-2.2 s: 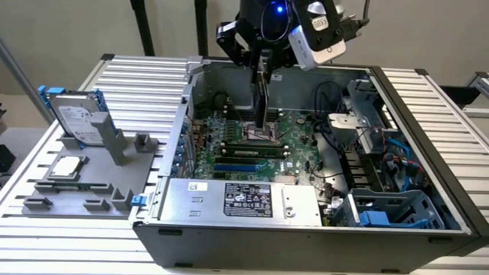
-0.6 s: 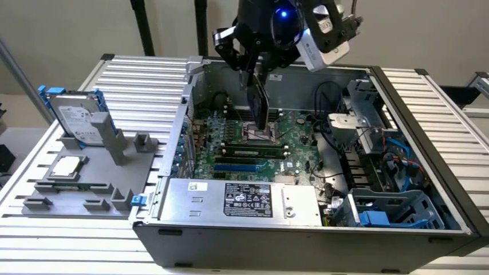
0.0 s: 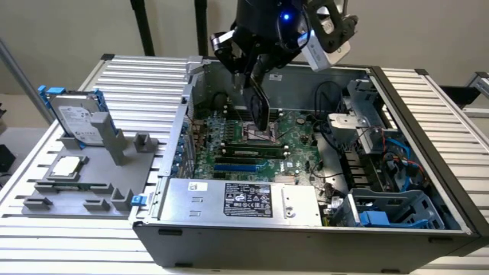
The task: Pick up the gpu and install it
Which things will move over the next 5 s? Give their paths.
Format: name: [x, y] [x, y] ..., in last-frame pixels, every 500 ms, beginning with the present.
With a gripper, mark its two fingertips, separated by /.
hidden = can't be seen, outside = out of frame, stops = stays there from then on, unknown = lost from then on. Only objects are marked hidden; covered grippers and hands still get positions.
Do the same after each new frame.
graphics card with black cooler: [255, 100] [254, 100] [254, 101] [256, 102] [256, 104] [254, 107] [253, 109] [251, 111] [249, 114] [249, 116] [249, 118]
gripper: [250, 83]/[250, 83] [247, 84]/[247, 84] [249, 84]/[249, 84] [253, 86]/[253, 86] [253, 89]/[253, 89] [250, 92]/[250, 92] [247, 96]/[247, 96] [245, 99]/[245, 99] [244, 102]/[244, 102] [245, 104]/[245, 104] [246, 106]/[246, 106]

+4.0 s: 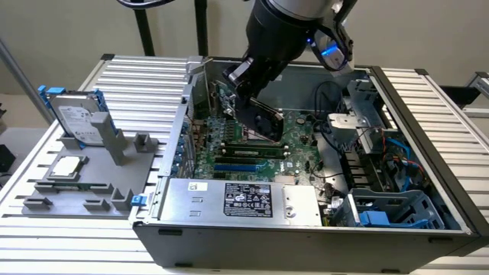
graphics card with black cooler: [249, 114] [249, 116] [249, 118] [249, 120] [249, 123] [248, 126] [248, 129] [248, 132] stops
gripper: [244, 102]/[244, 102] [245, 104]/[245, 104] [246, 106]/[246, 106] [246, 109]/[246, 109] [244, 113]/[244, 113] [243, 118]/[243, 118] [242, 122]/[242, 122] [242, 125]/[242, 125] [244, 127]/[244, 127] stops

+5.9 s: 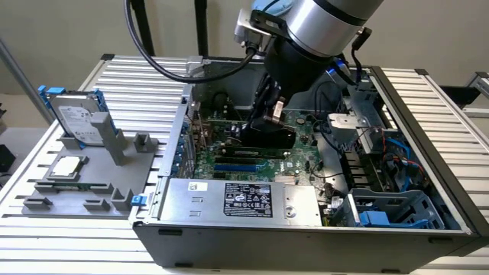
graphics card with black cooler: [252, 134] [251, 134] [250, 134] [249, 134] [248, 137] [248, 140] [248, 142] [247, 145] [246, 147] [245, 149] [243, 150]
gripper: [250, 128]/[250, 128] [250, 129]/[250, 129] [249, 129]/[249, 129] [246, 129]/[246, 129] [244, 130]/[244, 130] [245, 134]/[245, 134] [246, 137]/[246, 137] [245, 140]/[245, 140] [245, 142]/[245, 142] stops

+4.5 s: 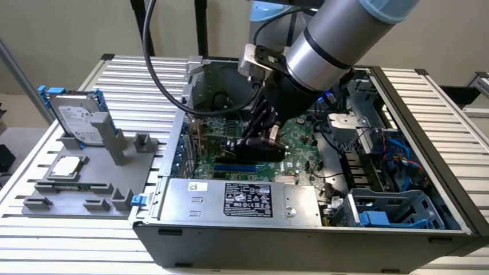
graphics card with black cooler: [245, 149] [243, 150] [242, 151] [241, 152] [239, 152] [238, 153] stops
gripper: [244, 144]/[244, 144] [242, 145]/[242, 145] [239, 145]/[239, 145] [238, 147]/[238, 147] [238, 149]/[238, 149] stops

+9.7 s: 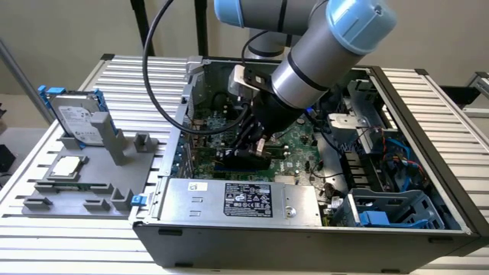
gripper: [233, 154]/[233, 154] [233, 155]/[233, 155] [232, 155]/[232, 155] [232, 154]/[232, 154] [232, 155]/[232, 155] [232, 155]/[232, 155] [232, 155]/[232, 155] [232, 155]/[232, 155] [232, 155]/[232, 155] [235, 136]/[234, 169] [236, 131]/[234, 166]

